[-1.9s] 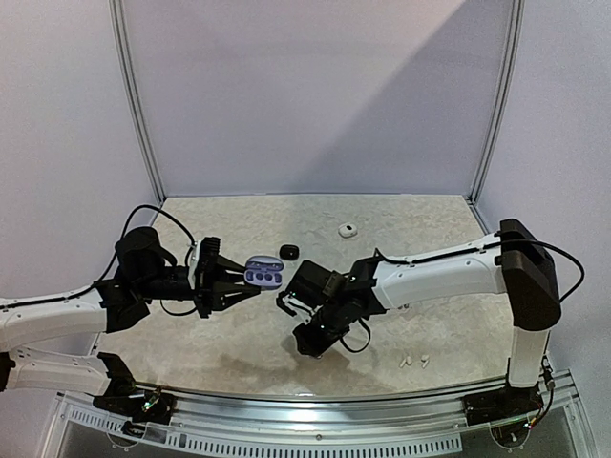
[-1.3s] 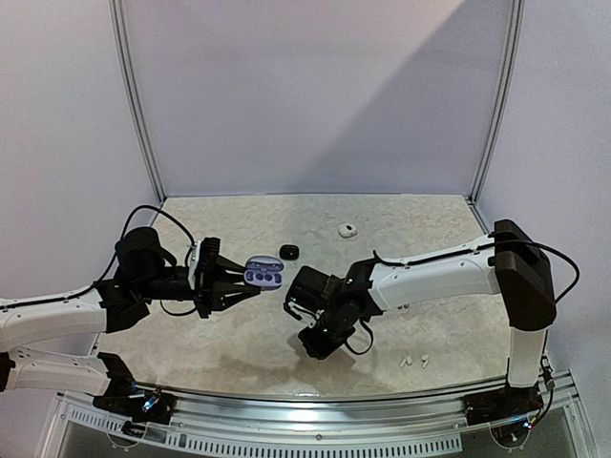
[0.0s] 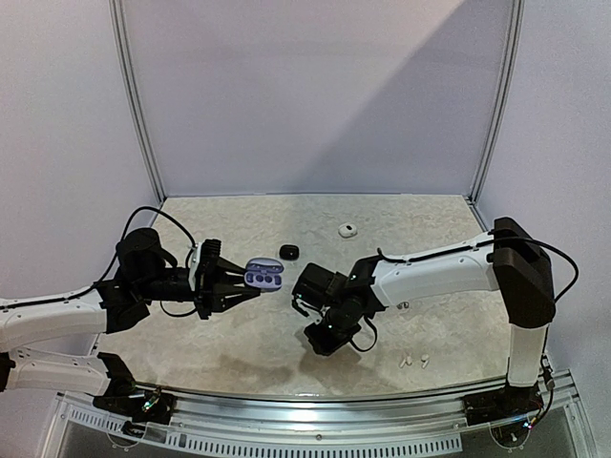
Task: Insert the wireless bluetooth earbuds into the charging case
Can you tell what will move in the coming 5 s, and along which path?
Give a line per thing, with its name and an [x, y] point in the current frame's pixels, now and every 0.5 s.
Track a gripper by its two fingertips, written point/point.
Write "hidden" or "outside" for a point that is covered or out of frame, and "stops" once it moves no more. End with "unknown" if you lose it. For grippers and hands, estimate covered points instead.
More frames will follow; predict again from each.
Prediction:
robot's right gripper: [317, 349]/[323, 345] [325, 345]/[334, 339] [328, 336]/[337, 326] [336, 353]/[335, 343] [330, 355]/[327, 347] [325, 351]/[322, 344] [321, 339]/[319, 333] [320, 335]/[318, 330] [326, 335]/[323, 328] [334, 334]/[330, 329] [330, 334]/[327, 331]

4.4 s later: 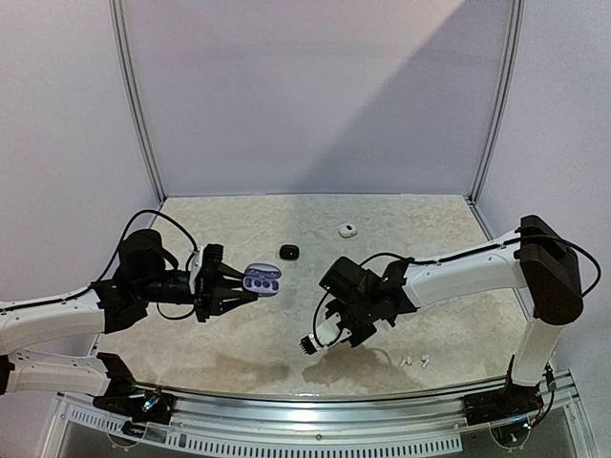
robot's right gripper: [334, 333]/[330, 327] [332, 335]/[330, 332] [325, 334]/[322, 330] [318, 337]/[315, 333] [315, 336]/[314, 333] [320, 326]/[322, 324] [330, 321]/[333, 320] [326, 326]/[336, 322] [330, 321]/[335, 313] [341, 340]/[337, 331] [340, 337]/[336, 331]

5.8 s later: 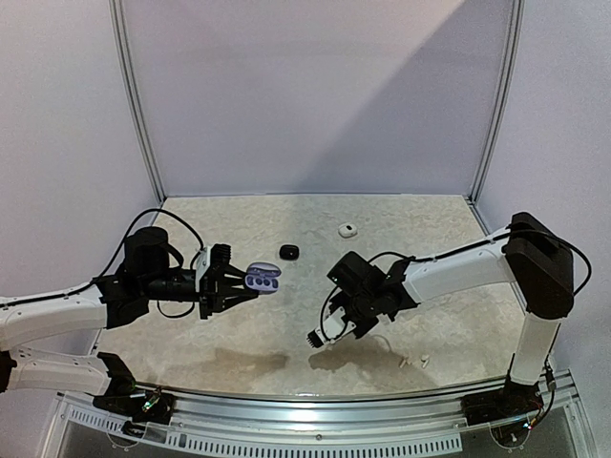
shiny purple clip earbud: hidden hidden hidden [325, 314] hidden hidden hidden [357, 330] stops
robot's right gripper: [337, 323]/[334, 318] [334, 318]/[331, 314] [320, 322]/[312, 301] [322, 325]/[319, 299] [325, 327]/[324, 311] [327, 320]/[328, 311] [349, 316]/[357, 310] [350, 328]/[365, 328] [348, 327]/[371, 331] [373, 321]/[374, 321] [369, 331]/[369, 331]

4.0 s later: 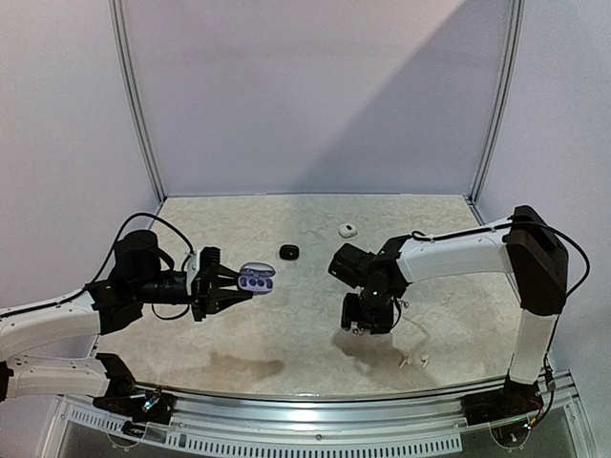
robot's right gripper: [348, 327]/[371, 331] [373, 321]/[374, 321] [369, 331]/[369, 331] [360, 337]/[360, 337] [353, 335]/[353, 335] [355, 332]/[356, 332] [328, 326]/[336, 319] [334, 340]/[340, 330] [343, 337]/[348, 327] [346, 330]/[351, 321] [347, 322]/[350, 316]

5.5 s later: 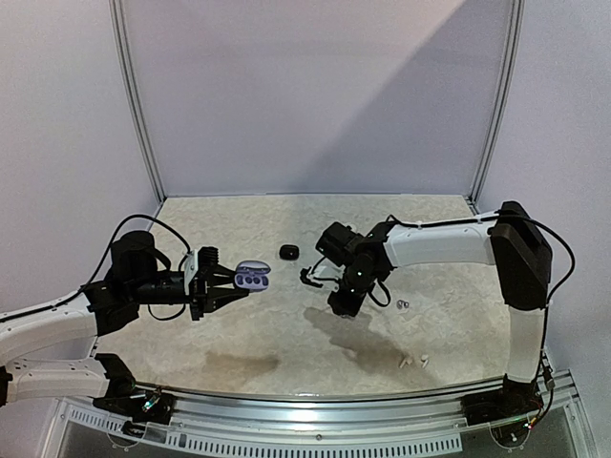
shiny purple clip earbud: [347, 314] [346, 313] [346, 313] hidden hidden [370, 338] [369, 362] [362, 364] [360, 364] [365, 364] hidden
robot's right gripper: [336, 312]/[340, 305] [339, 311]/[348, 300] [345, 316]/[357, 301] [341, 319]/[351, 306] [345, 317]/[350, 312] [371, 344]/[379, 341] [365, 364]/[373, 363] [356, 360]/[370, 358] [347, 341]/[363, 337] [356, 378]/[355, 362] [365, 380]/[361, 371]

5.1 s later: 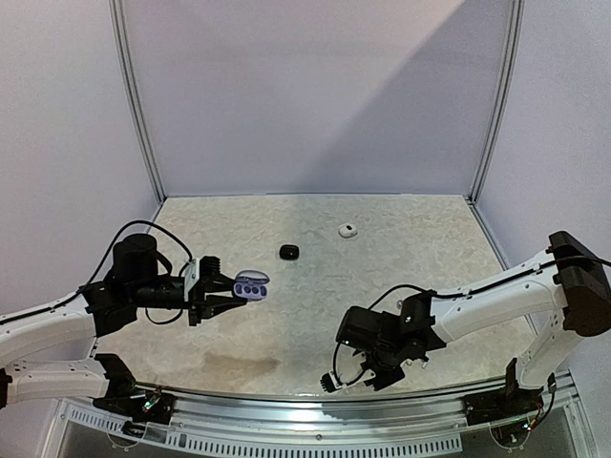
robot's right gripper: [364, 377]/[360, 369] [364, 369]/[360, 362] [360, 359]/[357, 352] [358, 349]/[355, 342] [354, 337]/[351, 331] [350, 332]/[348, 326] [342, 330]/[340, 326] [343, 330]/[342, 324] [344, 325]/[343, 321] [336, 311]/[336, 305] [360, 309]/[368, 303]

